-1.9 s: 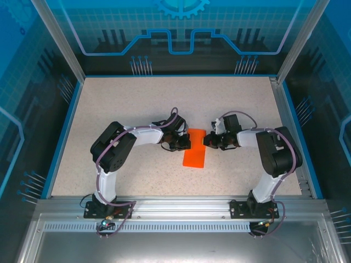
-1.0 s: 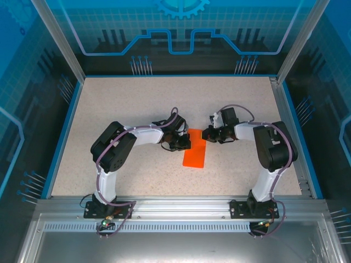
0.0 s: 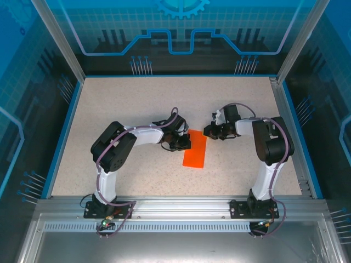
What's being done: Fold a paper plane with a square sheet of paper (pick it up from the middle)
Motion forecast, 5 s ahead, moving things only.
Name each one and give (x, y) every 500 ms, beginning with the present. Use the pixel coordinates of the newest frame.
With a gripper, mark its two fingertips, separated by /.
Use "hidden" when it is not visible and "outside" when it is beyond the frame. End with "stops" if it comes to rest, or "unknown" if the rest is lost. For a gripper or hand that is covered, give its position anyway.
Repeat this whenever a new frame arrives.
robot's left gripper: (189, 149)/(189, 149) (189, 149)/(189, 149) (189, 149)/(189, 149) (189, 149)/(189, 149) (189, 149)/(189, 149) (189, 149)/(189, 149) (189, 149)/(189, 149) (183, 143)/(191, 142) (180, 146)/(187, 143) (180, 146)/(187, 143) (180, 149)/(187, 146)
robot's right gripper: (203, 134)/(203, 135) (203, 130)/(203, 130) (203, 132)/(203, 132) (204, 131)/(204, 132) (206, 127)/(207, 128) (199, 159)/(201, 160) (200, 164)/(202, 165) (205, 151)/(210, 153) (200, 149)/(205, 151) stops

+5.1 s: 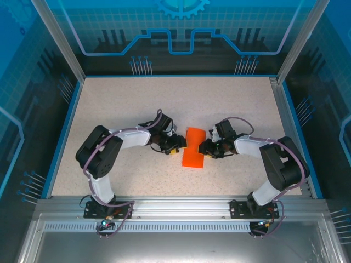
robot's left gripper: (178, 151)/(186, 148) (181, 159)/(188, 155) (182, 159)/(188, 155) (184, 158)/(189, 154) (186, 154)/(191, 150) (188, 149)/(189, 149) (189, 149)/(189, 148) (188, 149)/(189, 149) (188, 149)/(189, 149) (184, 150)/(190, 146) (177, 147)/(182, 144)
robot's right gripper: (199, 152)/(204, 154) (199, 152)/(204, 154) (199, 152)/(204, 154) (199, 152)/(204, 154) (199, 152)/(204, 154) (198, 149)/(205, 150) (186, 162)/(196, 157) (182, 161)/(190, 156) (187, 158)/(191, 156) (190, 156)/(190, 156) (199, 152)/(199, 152)

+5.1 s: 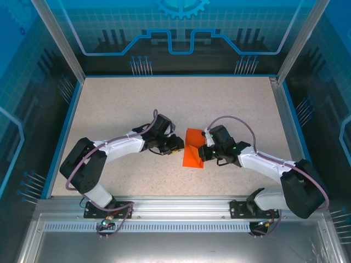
robot's left gripper: (180, 150)/(183, 148) (189, 159)/(190, 159) (183, 160)/(184, 160) (178, 159)/(179, 159) stops

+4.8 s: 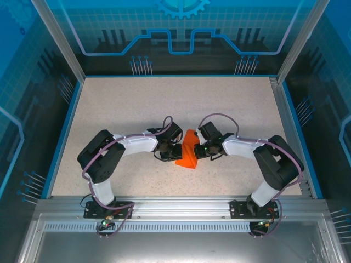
robot's left gripper: (178, 159)/(179, 159) (182, 149)/(182, 149) (189, 148)/(189, 148) (188, 152)/(188, 152) stops
robot's right gripper: (197, 153)/(197, 153) (196, 153)/(196, 153) (196, 152)/(196, 152) (196, 152)/(196, 152) (194, 147)/(201, 146) (186, 159)/(186, 159) (187, 158)/(187, 158) (188, 160)/(188, 160) (188, 161)/(189, 161) (189, 164)/(190, 164) (190, 165)/(191, 166)

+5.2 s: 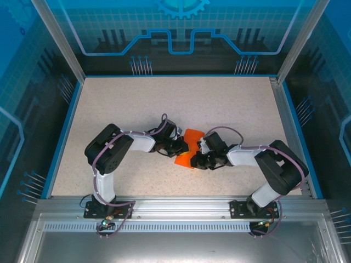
robot's left gripper: (188, 152)/(188, 152) (188, 152)/(188, 152) (188, 152)/(188, 152) (188, 152)/(188, 152) (187, 151)/(187, 151) (183, 145)/(183, 145) (179, 142)/(179, 142) (181, 142)/(182, 142) (185, 150)/(185, 150) stops
robot's right gripper: (191, 165)/(192, 166) (193, 168)/(194, 168) (193, 157)/(194, 157) (190, 161)/(190, 161) (191, 161)/(191, 161) (191, 161)/(191, 161) (191, 161)/(191, 161) (191, 161)/(191, 161) (190, 161)/(191, 161) (185, 154)/(186, 154) (185, 156)/(185, 156)

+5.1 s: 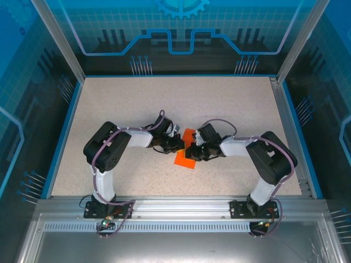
folded orange paper: (189, 148) (189, 148) (189, 148) (189, 148) (189, 148) (189, 148) (189, 148) (188, 148) (188, 144) (199, 131) (222, 136)
robot's left gripper: (185, 149)/(185, 149) (185, 149)/(185, 149) (185, 149)/(185, 149) (185, 149)/(185, 149) (185, 149)/(185, 149) (184, 150)/(184, 149) (184, 150)/(184, 150) (184, 148)/(184, 148) (174, 143)/(176, 141) (155, 136)/(159, 134) (138, 141)/(142, 139)
robot's right gripper: (185, 157)/(186, 157) (188, 161)/(189, 161) (190, 164)/(192, 164) (192, 166)/(193, 167) (197, 158)/(201, 160) (195, 155)/(199, 157) (193, 153)/(197, 155) (192, 152)/(196, 154) (191, 150)/(193, 151) (201, 133)/(202, 133) (219, 138)/(219, 138)

